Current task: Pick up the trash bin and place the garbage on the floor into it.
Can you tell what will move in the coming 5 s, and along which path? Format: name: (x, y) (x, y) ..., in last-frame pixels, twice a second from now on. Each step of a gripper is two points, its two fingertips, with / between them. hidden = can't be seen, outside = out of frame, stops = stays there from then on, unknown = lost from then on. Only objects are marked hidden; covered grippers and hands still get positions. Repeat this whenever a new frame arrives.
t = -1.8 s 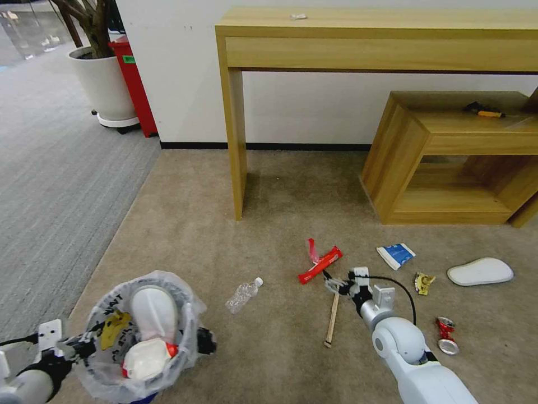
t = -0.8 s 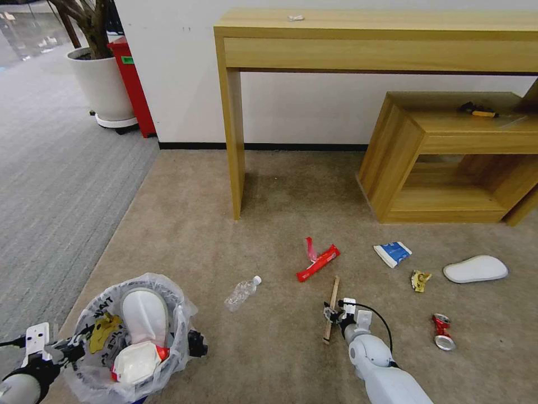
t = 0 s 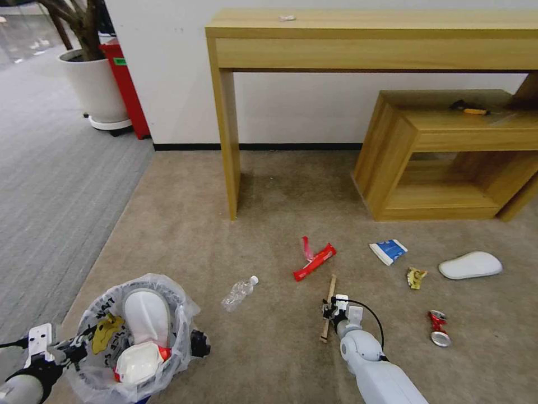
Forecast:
trash bin with plastic liner: (132, 340) (132, 340) (142, 330) (158, 316) (161, 314) (159, 315) (150, 322) (145, 326) stops
wooden stick: (329, 308) (328, 306) (294, 243) (198, 218) (155, 271) (157, 298) (145, 305) (139, 308) stops
clear plastic bottle: (240, 293) (242, 292) (242, 292) (243, 292) (243, 292) hidden (243, 292) (244, 293) (250, 301) (271, 324) (283, 335)
long red wrapper: (314, 260) (317, 260) (317, 260) (318, 261) (318, 261) (318, 261) (318, 261) (318, 261) (326, 267) (349, 286) (362, 295)
crushed red can: (439, 328) (443, 331) (443, 331) (444, 332) (444, 332) (444, 332) (444, 332) (445, 333) (458, 343) (497, 372) (517, 384)
crumpled yellow wrapper: (415, 278) (420, 279) (421, 280) (421, 281) (421, 281) (421, 281) (421, 281) (422, 282) (432, 289) (464, 310) (480, 320)
robot's left gripper: (95, 330)/(95, 329) (96, 329)/(96, 329) (105, 316)/(106, 316) (127, 302)/(127, 302) (129, 302)/(129, 302) (125, 301)/(126, 301) (112, 312)/(113, 312) (108, 316)/(108, 315) stops
robot's right gripper: (331, 305)/(323, 304) (327, 301)/(327, 301) (300, 225)/(300, 225) (160, 218)/(160, 219) (152, 269)/(149, 272) (170, 254)/(151, 274) (266, 233)/(236, 247) (330, 256)/(300, 265) (320, 248)/(290, 257) (315, 256)/(286, 264) (318, 290)/(288, 292)

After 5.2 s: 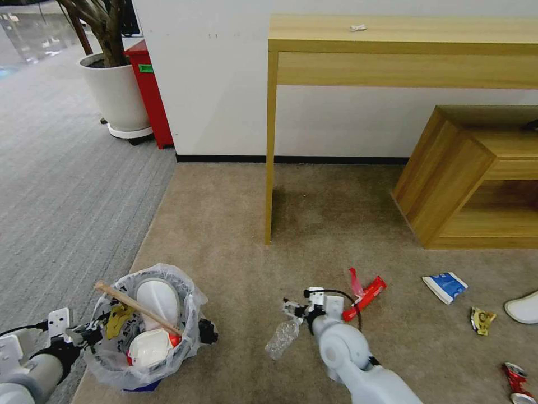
trash bin with plastic liner: (145, 327) (147, 326) (148, 325) (148, 324) (149, 322) (149, 322) (151, 321) (165, 309) (169, 305) stops
wooden stick: (139, 309) (141, 308) (142, 308) (143, 306) (143, 304) (144, 304) (147, 303) (161, 292) (166, 290) (168, 292) (169, 294)
clear plastic bottle: (284, 336) (284, 336) (282, 334) (278, 332) (282, 322) (288, 291) (223, 226) (177, 252) (167, 275) (166, 292) (166, 300)
crumpled yellow wrapper: (482, 321) (482, 321) (482, 321) (481, 320) (481, 320) (482, 321) (482, 321) (482, 321) (482, 321) (482, 321) (471, 320)
robot's left gripper: (108, 315)/(109, 315) (110, 315)/(110, 315) (111, 313)/(112, 313) (111, 312)/(111, 312) (112, 310)/(112, 310) (113, 310)/(113, 310) (114, 309)/(114, 309) (132, 292)/(132, 292) (138, 289)/(139, 288) (139, 288)/(139, 288) (136, 294)/(136, 294)
robot's right gripper: (314, 302)/(285, 299) (304, 336)/(275, 326) (299, 335)/(271, 325) (291, 330)/(269, 322) (286, 324)/(277, 321) (290, 278)/(283, 278) (218, 206)/(212, 211) (159, 258)/(155, 267) (174, 270)/(168, 286) (184, 256)/(169, 293) (255, 217)/(228, 240)

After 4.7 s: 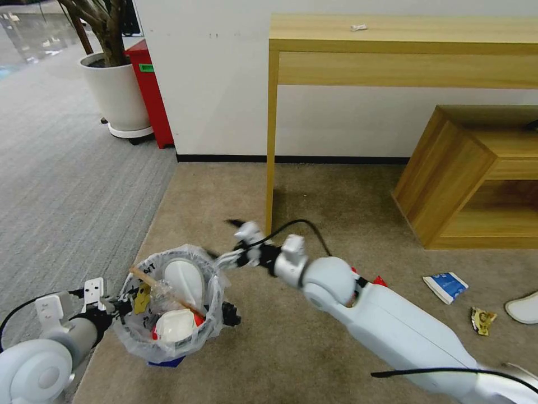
trash bin with plastic liner: (170, 305) (172, 307) (175, 310) (177, 313) (175, 316) (176, 316) (175, 315) (177, 313) (184, 312) (189, 310) (191, 308)
wooden stick: (168, 293) (170, 295) (171, 298) (173, 300) (172, 303) (172, 303) (171, 301) (173, 300) (180, 298) (186, 296) (189, 294)
clear plastic bottle: (165, 299) (166, 302) (168, 304) (170, 307) (168, 309) (168, 309) (167, 308) (169, 306) (176, 305) (182, 303) (186, 303)
long red wrapper: (363, 296) (346, 297) (328, 297) (310, 297) (312, 298) (312, 297) (313, 293) (292, 268) (233, 217) (188, 233) (177, 263)
crushed red can: (519, 385) hidden hidden hidden (457, 386) (456, 385) (456, 385) (456, 385) hidden (456, 385) (456, 385)
crumpled yellow wrapper: (482, 321) (463, 320) (445, 320) (426, 320) stops
robot's left gripper: (139, 288)/(139, 288) (136, 296)/(137, 296) (141, 298)/(141, 298) (140, 300)/(141, 300) (139, 301)/(140, 301) (140, 301)/(140, 301) (139, 300)/(140, 300) (138, 298)/(139, 298) (145, 296)/(145, 296) (157, 292)/(157, 292) (157, 292)/(157, 292)
robot's right gripper: (196, 246)/(177, 284) (308, 225)/(281, 241) (348, 243)/(319, 253) (353, 259)/(324, 261) (332, 301)/(306, 292) (323, 301)/(305, 294) (318, 297)/(312, 295) (317, 271)/(316, 271) (269, 205)/(268, 205) (176, 251)/(176, 252) (184, 268)/(181, 271)

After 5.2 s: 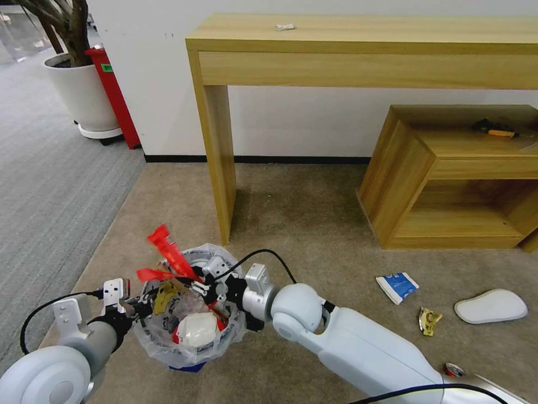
trash bin with plastic liner: (192, 307) (186, 306) (183, 307) (184, 310) (187, 314) (189, 316) (191, 316) (195, 321) (197, 322) stops
wooden stick: (190, 293) (186, 293) (182, 295) (183, 295) (187, 298) (189, 300) (191, 300) (195, 305) (197, 306) stops
clear plastic bottle: (187, 303) (181, 303) (178, 306) (179, 309) (182, 312) (184, 313) (186, 314) (190, 318) (192, 319) stops
long red wrapper: (180, 266) (191, 282) (199, 287) (201, 295) (205, 300) (207, 302) (208, 303) (212, 307) (215, 308) stops
crushed red can: (456, 385) (456, 385) hidden hidden hidden (406, 386) (399, 386) (399, 386) (396, 384) (393, 334) (366, 278)
crumpled yellow wrapper: (430, 322) (430, 322) (430, 322) (430, 322) hidden (386, 322) (381, 322) stops
robot's left gripper: (157, 291)/(157, 291) (150, 291)/(151, 291) (147, 293)/(148, 293) (147, 296)/(148, 296) (152, 297)/(153, 297) (154, 298)/(154, 298) (156, 300)/(156, 300) (160, 302)/(160, 302) (162, 301)/(163, 301) stops
robot's right gripper: (187, 269)/(178, 278) (204, 254)/(179, 282) (263, 213)/(232, 232) (369, 238)/(335, 247) (386, 257)/(351, 264) (395, 287)/(360, 291) (442, 367)/(405, 365) (423, 387)/(389, 381) (401, 375)/(383, 371) (406, 357)/(392, 355) (356, 242)/(345, 245)

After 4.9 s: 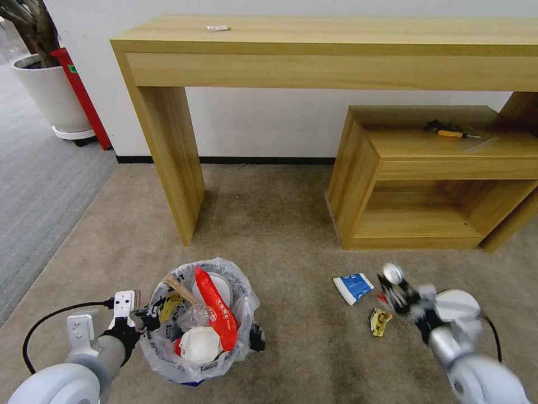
trash bin with plastic liner: (199, 321) (203, 322) (212, 321) (208, 318) (204, 317) (202, 317) (204, 318) (205, 319) (203, 320) stops
wooden stick: (199, 305) (203, 305) (213, 304) (208, 302) (204, 301) (202, 301) stops
clear plastic bottle: (194, 318) (198, 319) (206, 318) (202, 315) (198, 314) stops
long red wrapper: (217, 308) (222, 309) (230, 308) (227, 306) (222, 306) (219, 306) stops
crushed red can: (390, 285) (271, 247) (215, 283) (207, 315) (189, 340) stops
crumpled yellow wrapper: (381, 322) (381, 322) hidden hidden hidden (376, 322) (351, 322) (304, 322) (304, 322) (301, 321) (301, 312)
robot's left gripper: (164, 300)/(165, 300) (169, 300)/(170, 300) (176, 300)/(177, 299) (173, 297)/(174, 297) (170, 298)/(170, 297) stops
robot's right gripper: (384, 265)/(372, 267) (260, 241)/(250, 249) (216, 270)/(205, 286) (227, 257)/(202, 289) (291, 222)/(261, 238) (363, 239)/(330, 249) (387, 258)/(353, 268) (374, 285)/(344, 292) (330, 316)/(304, 320) (314, 308)/(293, 311) (310, 314)/(301, 315)

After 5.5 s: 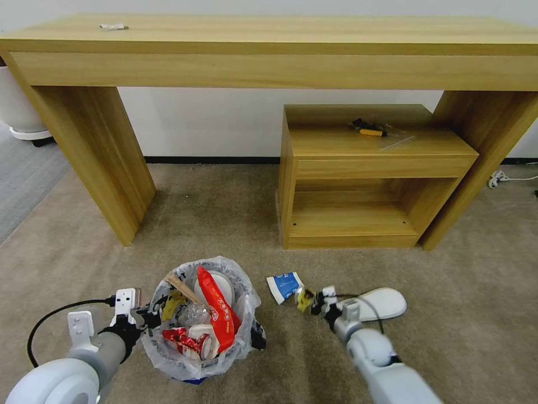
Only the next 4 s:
trash bin with plastic liner: (200, 319) (197, 313) (206, 302) (214, 305) (205, 305) (186, 305) (190, 305) stops
wooden stick: (199, 303) (198, 295) (207, 286) (216, 289) (207, 290) (189, 291) (192, 291) stops
clear plastic bottle: (194, 316) (190, 309) (199, 298) (206, 300) (197, 302) (180, 304) (182, 304) stops
long red wrapper: (218, 308) (214, 302) (222, 290) (231, 293) (223, 294) (204, 295) (207, 295) stops
crushed red can: (186, 342) (180, 332) (191, 319) (199, 321) (191, 322) (173, 323) (176, 324) stops
crumpled yellow wrapper: (304, 300) (272, 241) (225, 259) (217, 287) (209, 294) (191, 295) (194, 296) stops
robot's left gripper: (165, 298)/(166, 298) (164, 289)/(165, 289) (181, 279)/(181, 279) (183, 282)/(184, 282) (177, 286)/(178, 286) (151, 286)/(151, 286) (157, 286)/(157, 286) stops
robot's right gripper: (308, 286)/(308, 287) (272, 231)/(272, 231) (212, 259)/(212, 259) (216, 257)/(208, 277) (255, 230)/(230, 255) (332, 254)/(305, 263) (343, 280)/(317, 281) (313, 286)/(290, 289) (306, 274)/(283, 278)

